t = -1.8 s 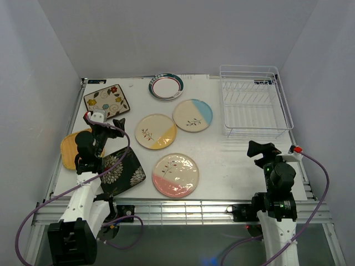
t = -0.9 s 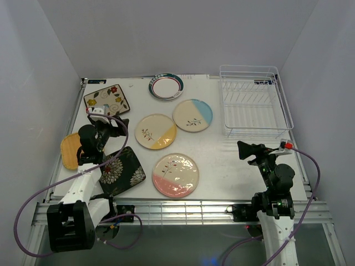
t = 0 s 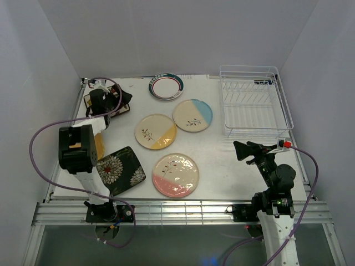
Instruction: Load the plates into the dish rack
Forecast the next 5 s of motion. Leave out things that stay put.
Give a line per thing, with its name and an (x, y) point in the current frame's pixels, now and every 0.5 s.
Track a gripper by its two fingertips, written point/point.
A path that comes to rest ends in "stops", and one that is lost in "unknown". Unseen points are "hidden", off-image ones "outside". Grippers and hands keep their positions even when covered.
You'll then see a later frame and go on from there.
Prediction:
white plate with green and red rim: (166, 86) (166, 86) (166, 86) (166, 86) (166, 86) (167, 86) (167, 88) (165, 94) (167, 94) (173, 103) (181, 114)
left gripper: (133, 95)/(120, 88) (141, 85)/(124, 75) (157, 89)/(142, 78) (157, 85)/(141, 77) (159, 86)/(151, 88) (158, 92)/(154, 94) (157, 96)/(155, 98) (154, 100)/(152, 101) (154, 100)/(152, 101) (158, 106)/(156, 108) (165, 116)/(164, 117)
right gripper: (234, 141)/(246, 162) (234, 142)/(246, 162) (233, 144)/(245, 163) (233, 144)/(245, 163) (233, 143)/(245, 163) (233, 143)/(245, 163) (233, 143)/(245, 163) (232, 143)/(245, 163) (231, 142)/(244, 162) (226, 135)/(240, 152) (211, 126)/(228, 141)

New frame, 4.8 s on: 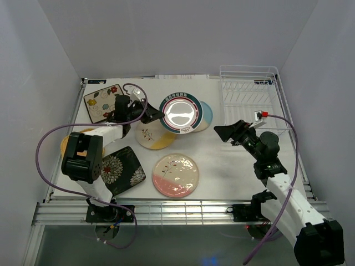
white plate with green and red rim: (181, 113) (182, 116) (183, 119) (183, 121) (184, 122) (199, 108) (220, 87) (244, 78) (272, 67) (280, 74) (280, 75)
left gripper: (165, 115)/(164, 116) (166, 117)/(164, 119) (166, 120)/(165, 121) (166, 121)/(165, 123) (170, 122)/(164, 124) (172, 122)/(163, 124) (172, 122)/(163, 124) (173, 123)/(163, 124) (173, 123)/(163, 125) (174, 124)/(164, 126) (176, 126)/(165, 128)
right gripper: (214, 127)/(231, 143) (207, 124)/(221, 137) (199, 121)/(211, 130) (197, 119)/(203, 123) (199, 118)/(201, 121) (211, 111)/(213, 113) (228, 100)/(231, 99) (240, 94)/(242, 94) (262, 82)/(265, 82) (270, 86)/(273, 87) (275, 87)/(278, 88)

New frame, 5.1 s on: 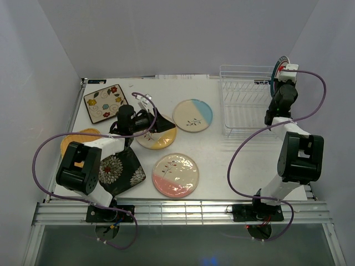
white plate with green and red rim: (280, 76) (280, 84) (278, 89) (276, 90) (279, 85) (281, 80) (276, 84) (272, 87) (271, 88) (269, 86) (267, 85)
right gripper: (277, 88)/(280, 89) (276, 93)/(279, 93) (276, 97)/(278, 97) (275, 96)/(278, 96) (278, 91)/(280, 91) (280, 87)/(283, 87) (276, 88)/(278, 88) (272, 90)/(275, 90) (271, 89)/(277, 88) (265, 85)/(274, 87) (260, 81)/(271, 83)

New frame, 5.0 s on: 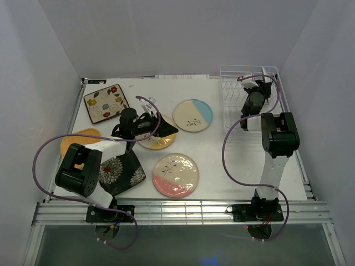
right gripper: (260, 81)/(271, 83) (255, 74)/(268, 75) (260, 73)/(276, 72) (266, 73)/(285, 70) (266, 75)/(287, 72) (266, 78)/(288, 74) (262, 74)/(282, 70) (258, 71)/(276, 67) (257, 62)/(281, 56) (258, 51)/(292, 43) (263, 46)/(298, 38)

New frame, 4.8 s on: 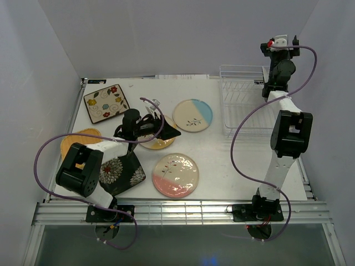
left gripper: (181, 134)/(169, 135) (182, 135)/(170, 136) (183, 136)/(170, 136) (183, 135)/(170, 136) (183, 135)/(170, 136) (183, 136)/(170, 137) (183, 136)/(170, 137) (183, 136)/(170, 137) (183, 136)/(170, 137) (181, 136)/(170, 135) (179, 137)/(170, 126)
right gripper: (261, 45)/(296, 36) (266, 48)/(301, 40) (270, 52)/(302, 45) (260, 64)/(280, 55) (250, 75)/(259, 64) (258, 76)/(264, 64) (265, 78)/(268, 64) (260, 75)/(266, 59) (245, 69)/(254, 53) (210, 82)/(219, 66) (191, 102)/(202, 89)

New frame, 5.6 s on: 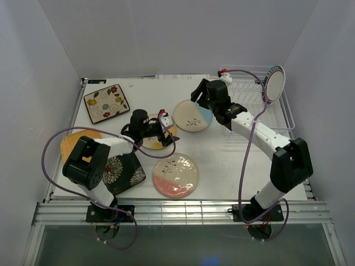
left gripper: (179, 139)/(170, 125) (184, 131)/(172, 108) (187, 131)/(179, 114) (190, 131)/(185, 119) (192, 130)/(189, 123) (191, 128)/(189, 122) (191, 125)/(190, 121) (190, 125)/(189, 121) (189, 125)/(188, 121) (187, 124)/(186, 121) (185, 123)/(184, 120)
right gripper: (191, 97)/(204, 79) (194, 109)/(206, 92) (195, 113)/(208, 96) (196, 116)/(211, 100) (199, 118)/(212, 110) (205, 119)/(213, 129) (208, 118)/(214, 129) (205, 119)/(211, 129) (200, 120)/(206, 130) (197, 121)/(204, 130) (196, 121)/(202, 130)

